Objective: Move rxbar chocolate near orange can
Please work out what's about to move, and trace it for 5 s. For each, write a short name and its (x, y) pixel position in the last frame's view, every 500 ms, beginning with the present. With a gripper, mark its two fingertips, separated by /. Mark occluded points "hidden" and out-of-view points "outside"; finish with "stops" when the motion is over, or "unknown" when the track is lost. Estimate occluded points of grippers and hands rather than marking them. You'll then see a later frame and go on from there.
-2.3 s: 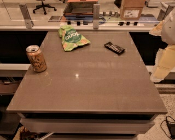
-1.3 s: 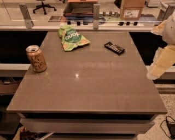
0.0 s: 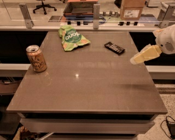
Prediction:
white robot gripper with yellow fingers: (132, 61)/(154, 33) (128, 60)/(149, 35) (124, 59)/(143, 37) (120, 57)/(139, 38) (117, 55)/(137, 37) (115, 52)/(134, 36) (113, 53)/(133, 38) (112, 54)/(130, 40) (109, 54)/(126, 39) (108, 54)/(124, 40) (106, 54)/(121, 42)

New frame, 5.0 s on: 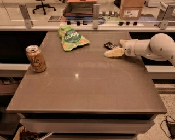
black rxbar chocolate bar: (114, 48) (114, 48) (113, 48) (113, 47) (113, 47) (113, 42) (110, 41) (106, 41) (101, 42) (94, 44) (86, 48)
white robot gripper with yellow fingers: (106, 54)/(121, 42) (107, 52)/(118, 42) (107, 49)/(115, 43) (109, 48)/(114, 43) (109, 47)/(114, 43) (109, 43)/(113, 38) (106, 42)/(110, 36) (101, 43)/(106, 36) (97, 43)/(101, 37) (90, 46)/(94, 39) (82, 50)/(87, 42)

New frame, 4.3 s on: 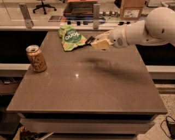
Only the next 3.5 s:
black rxbar chocolate bar: (97, 43) (89, 47) (80, 52) (70, 57) (60, 60) (60, 60) (60, 63) (61, 66)
white robot gripper with yellow fingers: (92, 45)/(97, 37) (85, 48)/(89, 41) (76, 54)/(81, 46) (66, 58)/(71, 51) (56, 61)/(61, 53) (55, 61)/(61, 53) (54, 63)/(60, 54) (52, 65)/(59, 55)

